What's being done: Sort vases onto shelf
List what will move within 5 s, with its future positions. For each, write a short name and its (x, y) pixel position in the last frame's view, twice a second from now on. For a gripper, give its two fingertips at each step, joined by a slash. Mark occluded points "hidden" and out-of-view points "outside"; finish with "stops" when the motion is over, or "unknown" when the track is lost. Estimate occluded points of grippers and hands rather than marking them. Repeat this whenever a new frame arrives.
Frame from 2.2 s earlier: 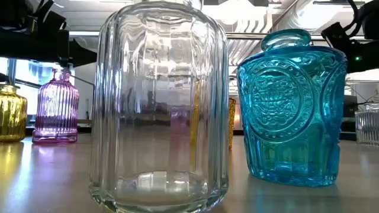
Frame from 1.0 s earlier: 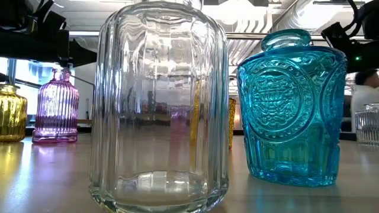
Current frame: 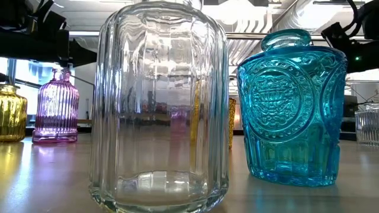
robot's right gripper: (285, 73)/(285, 73) (285, 72)/(285, 72) (285, 70)/(285, 70) (287, 52)/(287, 52) (287, 34)/(287, 34) (276, 41)/(276, 41) (247, 39)/(247, 43) (220, 58)/(220, 67) (194, 81)/(198, 90) (194, 98)/(197, 103) (195, 105)/(197, 107)

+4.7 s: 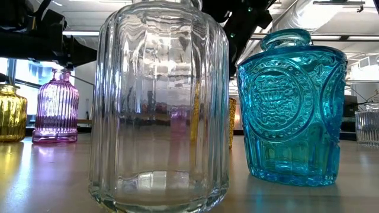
pink glass vase: (180, 123) (180, 123) (179, 95) (179, 88) (179, 90) (179, 95) (179, 99) stops
robot's right gripper: (195, 101)/(198, 105) (195, 105)/(196, 106) (179, 79)/(180, 82) (171, 72)/(172, 74) (169, 87)/(169, 87) (171, 92)/(171, 93) (171, 95)/(171, 96) (171, 96)/(171, 96) (173, 95)/(174, 95) (173, 78)/(174, 79) (170, 48)/(170, 49)

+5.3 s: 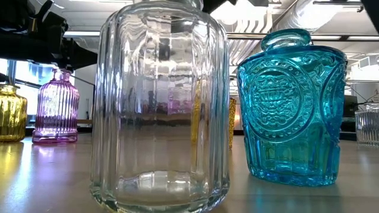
purple ribbed glass vase: (57, 108) (57, 108) (57, 108) (57, 108) (57, 108) (58, 108) (60, 109) (63, 108) (76, 104) (116, 95) (139, 90)
robot's left gripper: (105, 59)/(105, 59) (104, 58)/(104, 58) (103, 53)/(103, 51) (102, 63)/(99, 55) (68, 70)/(61, 57) (62, 81)/(54, 73) (68, 81)/(63, 76) (68, 86)/(63, 82) (77, 84)/(75, 81) (111, 63)/(111, 61) (128, 71)/(130, 71)
robot's right gripper: (155, 47)/(155, 47) (188, 61)/(188, 61) (199, 64)/(199, 64) (200, 70)/(200, 70) stops

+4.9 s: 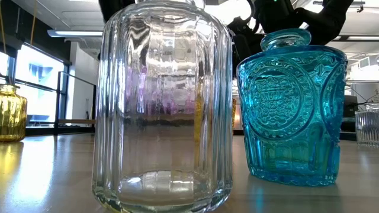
purple ribbed glass vase: (136, 90) (150, 92) (163, 93) (168, 95) stops
robot's left gripper: (126, 68)/(127, 68) (144, 79)/(146, 79) (165, 87)/(167, 87) (170, 90)/(172, 90) (173, 89)/(175, 89) (173, 90)/(175, 90) (171, 90)/(173, 90) (171, 91)/(173, 90) (176, 89)/(178, 89) (177, 77)/(179, 76) (176, 65)/(176, 65)
robot's right gripper: (200, 73)/(200, 73) (201, 76)/(201, 76) (201, 76)/(201, 76) (201, 76)/(201, 76) (201, 76)/(201, 76) (201, 76)/(201, 76) (201, 76)/(201, 76) (202, 77)/(202, 77) (202, 77)/(202, 77) (202, 78)/(202, 78) (204, 83)/(204, 83)

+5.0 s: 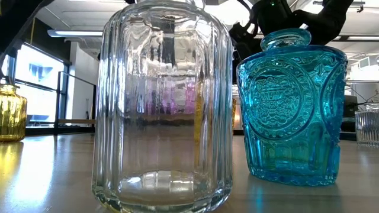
robot's left gripper: (176, 65)/(176, 65) (162, 78)/(162, 78) (161, 98)/(161, 98) (165, 103)/(165, 103) (165, 99)/(165, 99) (163, 105)/(163, 105) (167, 100)/(167, 100) (163, 97)/(163, 97) (160, 77)/(160, 77) (163, 73)/(163, 73) (164, 72)/(164, 72)
robot's right gripper: (204, 83)/(204, 83) (203, 80)/(203, 80) (201, 75)/(201, 75) (201, 76)/(201, 76) (201, 76)/(201, 76) (202, 78)/(202, 78) (202, 78)/(202, 78) (202, 79)/(202, 79) (220, 68)/(220, 68) (368, 27)/(368, 33) outside

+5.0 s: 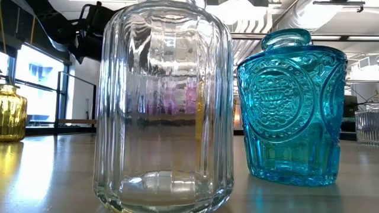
pink glass vase: hidden hidden hidden hidden hidden (264, 59) (232, 76) (200, 93) (182, 104) (183, 106) (185, 108)
robot's left gripper: (164, 72)/(164, 72) (164, 72)/(164, 72) (164, 72)/(164, 72) (164, 72)/(164, 72) (163, 74)/(163, 74) (163, 76)/(163, 76) (158, 86)/(158, 86) (157, 89)/(157, 89) stops
robot's right gripper: outside outside outside outside outside (263, 37)/(263, 44) (214, 72)/(213, 76) (205, 95)/(204, 97) (201, 89)/(199, 91) (194, 89)/(192, 91) (189, 92)/(187, 95)

